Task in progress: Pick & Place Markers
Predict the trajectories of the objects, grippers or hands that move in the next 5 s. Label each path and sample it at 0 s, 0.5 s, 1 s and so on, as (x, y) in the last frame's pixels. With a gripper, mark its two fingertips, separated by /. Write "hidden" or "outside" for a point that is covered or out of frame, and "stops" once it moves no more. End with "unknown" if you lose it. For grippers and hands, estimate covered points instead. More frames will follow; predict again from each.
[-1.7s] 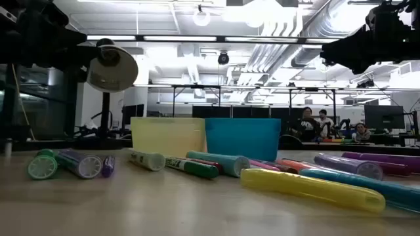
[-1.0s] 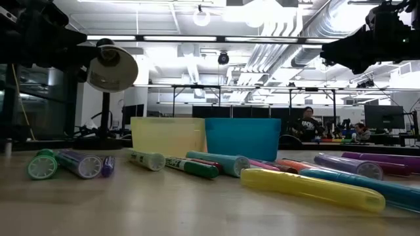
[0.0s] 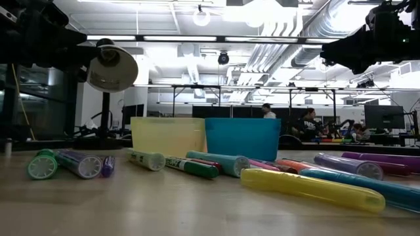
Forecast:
right gripper: (320, 55)/(322, 47) (320, 55)/(322, 47) (320, 55)/(322, 47) (320, 47)/(324, 34) (320, 38)/(325, 22) (301, 68)/(300, 52) (286, 50)/(284, 30) (316, 66)/(313, 53) (352, 80)/(345, 72) (384, 96)/(374, 91) (406, 143)/(393, 136)

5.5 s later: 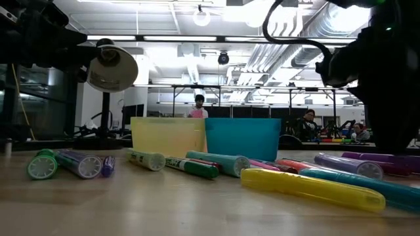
bright purple marker: (384, 163) (390, 162) (393, 162) (393, 162) (384, 151) (331, 114) (253, 64) (229, 84) (209, 102) (201, 109) hidden
right gripper: (396, 156)/(385, 151) (412, 166)/(401, 160) (419, 172)/(410, 165) (419, 172)/(412, 165) (403, 162)/(398, 154) (339, 124)/(338, 116) (249, 72)/(253, 66) (225, 89)/(228, 84) (205, 106)/(209, 103) (202, 115)/(205, 111) (216, 122)/(218, 119)

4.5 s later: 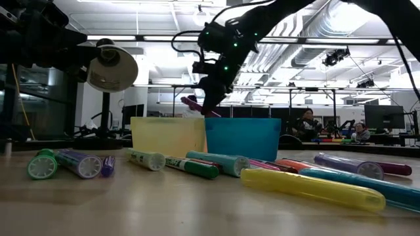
right gripper: (202, 115)/(205, 111) (216, 122)/(218, 119) (227, 128)/(229, 125) (227, 127)/(229, 123) (224, 115)/(227, 112) (253, 104)/(253, 100) (307, 112)/(304, 106) (356, 137)/(350, 131) (352, 144)/(344, 142) (345, 145)/(334, 145) (350, 153)/(337, 154)

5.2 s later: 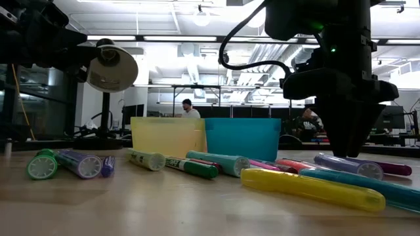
grey marker with maroon cap: (364, 165) (363, 164) (363, 164) (367, 158) (350, 127) (299, 104) (264, 85) (253, 84) (245, 99) (237, 114) (232, 115)
right gripper: (353, 158)/(340, 159) (352, 162)/(341, 161) (351, 166)/(342, 164) (358, 162)/(352, 159) (339, 129)/(336, 125) (290, 106)/(287, 101) (264, 86)/(260, 82) (256, 85)/(251, 81) (249, 99)/(243, 96) (242, 114)/(235, 112) (237, 116)/(230, 113)

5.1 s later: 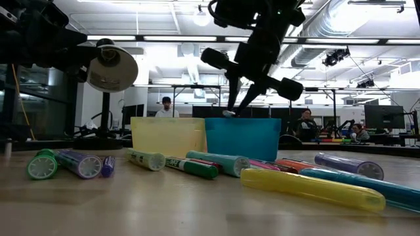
right gripper: (236, 116)/(229, 112) (232, 115)/(223, 112) (225, 109)/(218, 104) (255, 104)/(250, 100) (285, 99)/(282, 96) (313, 93)/(307, 92) (339, 116)/(323, 115) (352, 138)/(317, 134) (358, 149)/(313, 141) (366, 164)/(320, 159) (367, 172)/(332, 170)

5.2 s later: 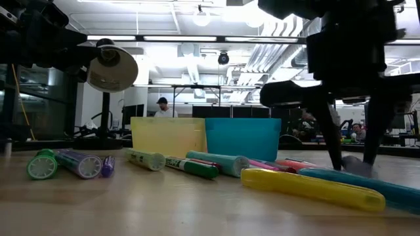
thick lavender marker: (358, 167) (346, 167) (367, 134) (300, 80) (233, 68) (214, 74) (212, 104) hidden hidden hidden hidden
black and white Expo marker: (315, 168) (299, 168) (309, 169) (335, 171) (356, 173) (377, 175) (382, 175) stops
blue highlighter: (365, 188) (348, 189) stops
pink marker: (261, 166) (251, 165) stops
orange-red highlighter: (297, 167) (282, 166) (287, 167) stops
right gripper: (366, 172)/(338, 171) (366, 176)/(343, 168) (388, 143)/(366, 133) (311, 89)/(308, 80) (237, 76)/(236, 69) (217, 80)/(214, 75) (216, 110)/(215, 106) (220, 129)/(220, 125) (222, 131)/(222, 127) (216, 119)/(214, 116) (207, 102)/(204, 99)

